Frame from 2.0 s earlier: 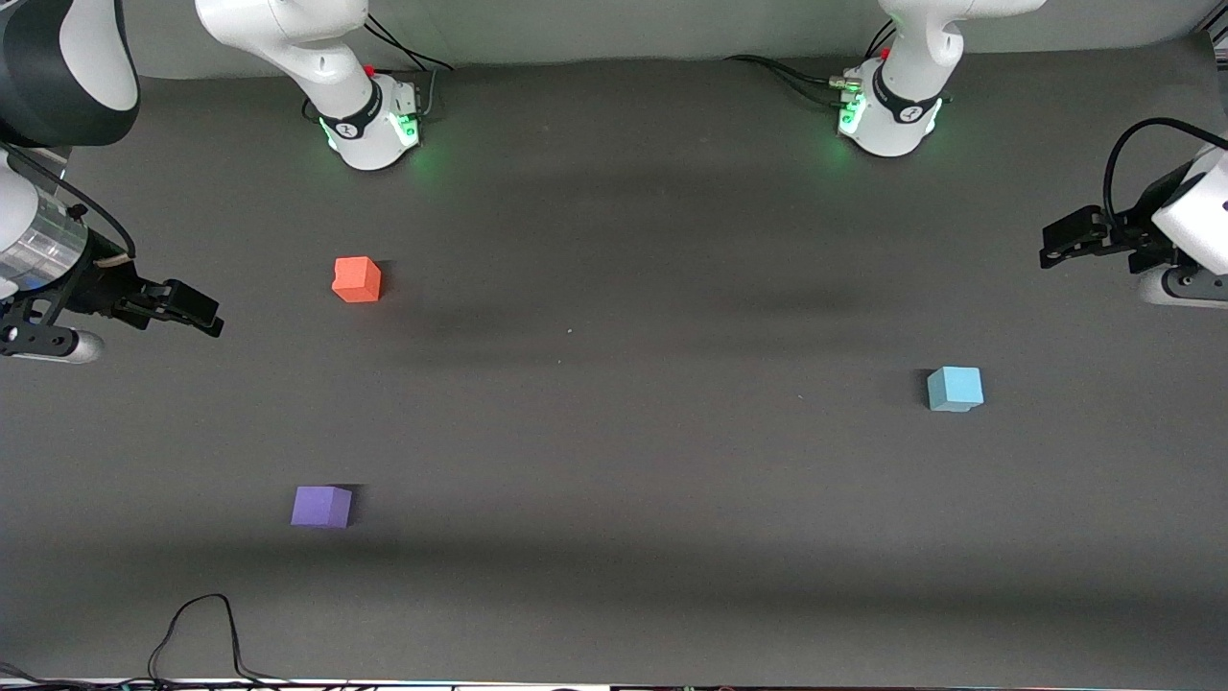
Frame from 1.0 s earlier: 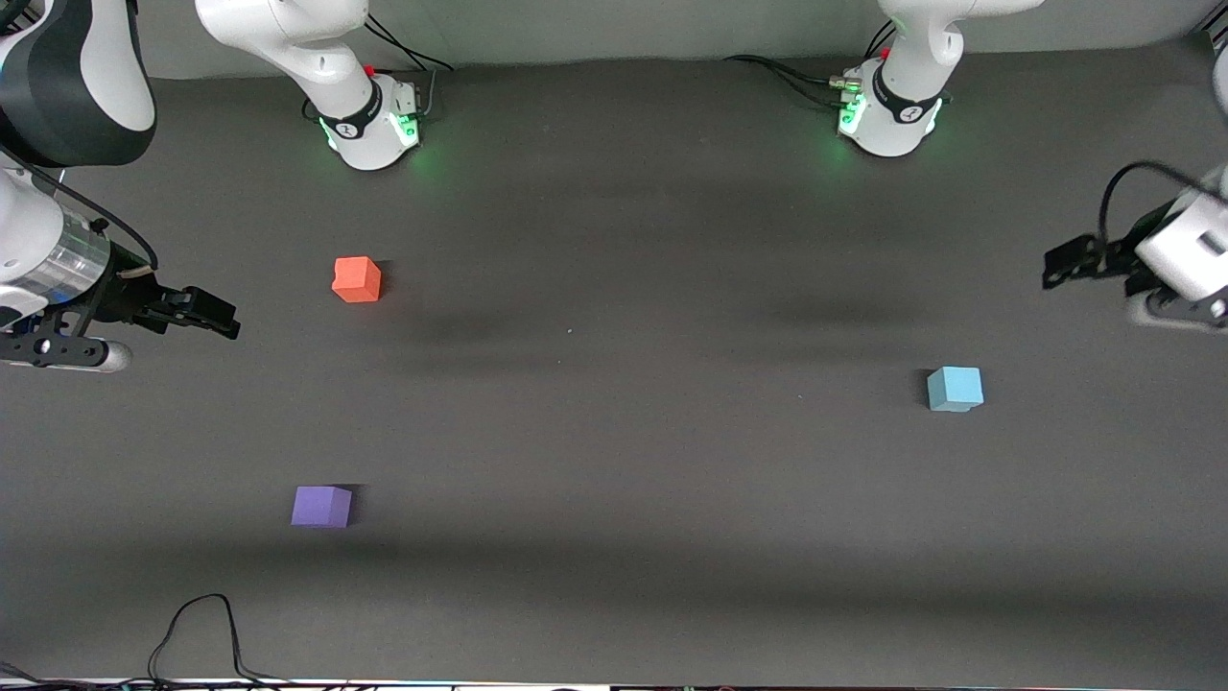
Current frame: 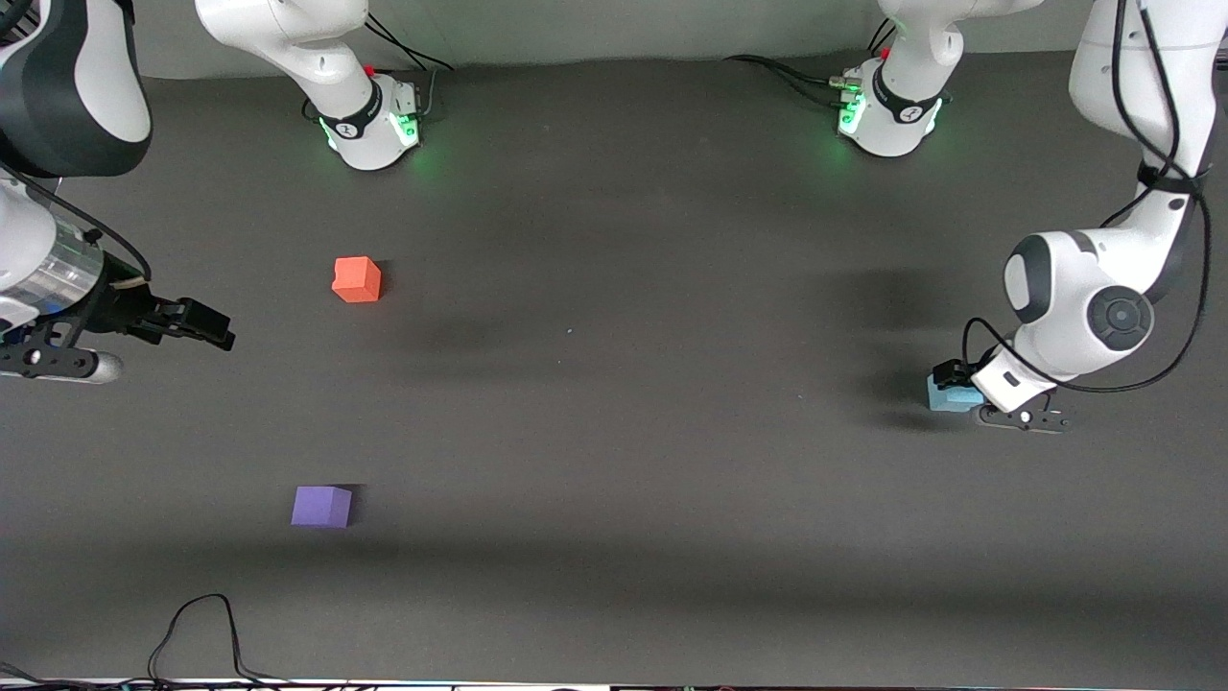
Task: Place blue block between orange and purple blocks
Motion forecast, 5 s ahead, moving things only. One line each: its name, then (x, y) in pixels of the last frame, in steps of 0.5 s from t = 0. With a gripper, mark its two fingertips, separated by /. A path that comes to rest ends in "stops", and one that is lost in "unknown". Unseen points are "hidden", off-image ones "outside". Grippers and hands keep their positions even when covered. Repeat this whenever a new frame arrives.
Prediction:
light blue block: (956, 388) (956, 388) (972, 396) (970, 394) hidden (581, 332) (578, 340) (576, 344) (576, 344) (576, 344) hidden
robot's left gripper: (942, 385)/(996, 391) (934, 384)/(979, 389) (950, 391)/(982, 394) (968, 387)/(1008, 388) (714, 360)/(751, 355) (563, 325)/(594, 323) (560, 333)/(589, 331) (547, 336)/(597, 333) (656, 391)/(716, 382) (885, 399)/(949, 395) (1010, 324)/(1087, 324)
robot's right gripper: (164, 337)/(229, 343) (159, 338)/(225, 344) (161, 340)/(227, 345) (167, 340)/(233, 344) (171, 340)/(236, 345) (172, 340)/(237, 345) (158, 333)/(222, 339) (163, 333)/(226, 339) (282, 352)/(345, 348) (457, 364)/(516, 350) (544, 362)/(594, 347)

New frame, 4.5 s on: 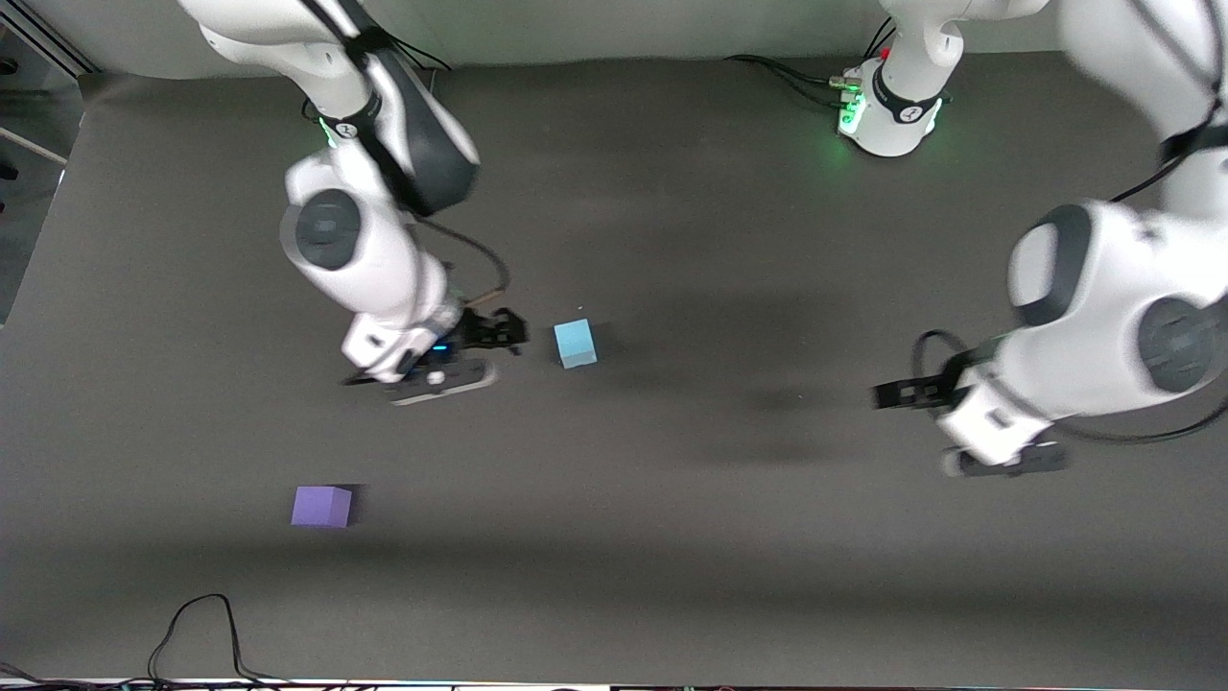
light blue block: (576, 344) hidden hidden hidden (574, 342) (565, 343) (447, 353) (348, 367) (343, 378) stops
robot's left gripper: (885, 399)/(949, 395) (1010, 324)/(1087, 324) (1042, 281)/(1127, 286) (1043, 268)/(1129, 274) stops
robot's right gripper: (457, 364)/(516, 350) (544, 362)/(594, 347) (544, 359)/(592, 348) (545, 354)/(593, 344) (544, 347)/(592, 339) (553, 341)/(582, 336) (453, 351)/(485, 348) (307, 360)/(338, 359) (332, 376)/(360, 374) (325, 382)/(362, 379) (295, 383)/(343, 377)

